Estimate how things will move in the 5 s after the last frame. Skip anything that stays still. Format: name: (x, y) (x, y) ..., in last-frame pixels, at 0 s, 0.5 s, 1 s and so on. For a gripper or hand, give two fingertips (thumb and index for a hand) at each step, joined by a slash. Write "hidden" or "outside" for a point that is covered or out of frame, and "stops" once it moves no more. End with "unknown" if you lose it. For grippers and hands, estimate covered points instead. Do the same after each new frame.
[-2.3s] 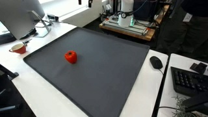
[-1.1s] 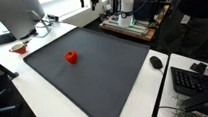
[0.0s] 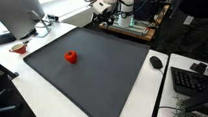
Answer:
white VR controller: hidden hidden hidden hidden hidden hidden (188, 4) (188, 5) (186, 9) (184, 13) (183, 15)
human hand: outside outside outside outside outside outside (184, 3)/(186, 9) (183, 3)/(183, 10) (182, 7)/(181, 14) (180, 10)/(179, 18) (180, 12)/(177, 20)
gripper: (94, 26)/(105, 28) (93, 31)/(104, 32) (97, 37)/(106, 35) (94, 41)/(102, 36) (93, 45)/(100, 39) (87, 49)/(91, 42) (80, 54)/(84, 46) (78, 59)/(82, 50) (77, 60)/(81, 51) (74, 62)/(79, 54) (71, 63)/(77, 55)

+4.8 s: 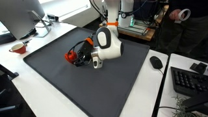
white VR controller: (183, 15) (183, 16) (184, 14) (187, 8) (188, 4) (186, 3) (187, 2) (187, 2) (186, 5) (184, 7) (183, 9)
human hand: (180, 11)/(177, 20) (179, 12)/(177, 20) (180, 11)/(178, 19) (182, 4)/(181, 12) (182, 1)/(181, 9) (181, 1)/(179, 9) (181, 0)/(180, 8) (181, 0)/(180, 8) (180, 2)/(179, 10) (180, 4)/(178, 12) (179, 6)/(177, 14)
gripper: (72, 63)/(78, 54) (70, 64)/(76, 56) (69, 63)/(73, 58) (70, 63)/(74, 57) (71, 62)/(75, 56) (69, 60)/(74, 54) (69, 60)/(74, 54) (69, 60)/(74, 54) (69, 60)/(74, 54) (69, 60)/(74, 54) (70, 62)/(74, 56)

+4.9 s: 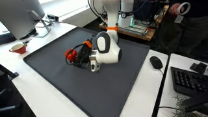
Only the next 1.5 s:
gripper: (70, 61)/(74, 55) (71, 64)/(76, 56) (77, 65)/(83, 56) (93, 60)/(97, 53)

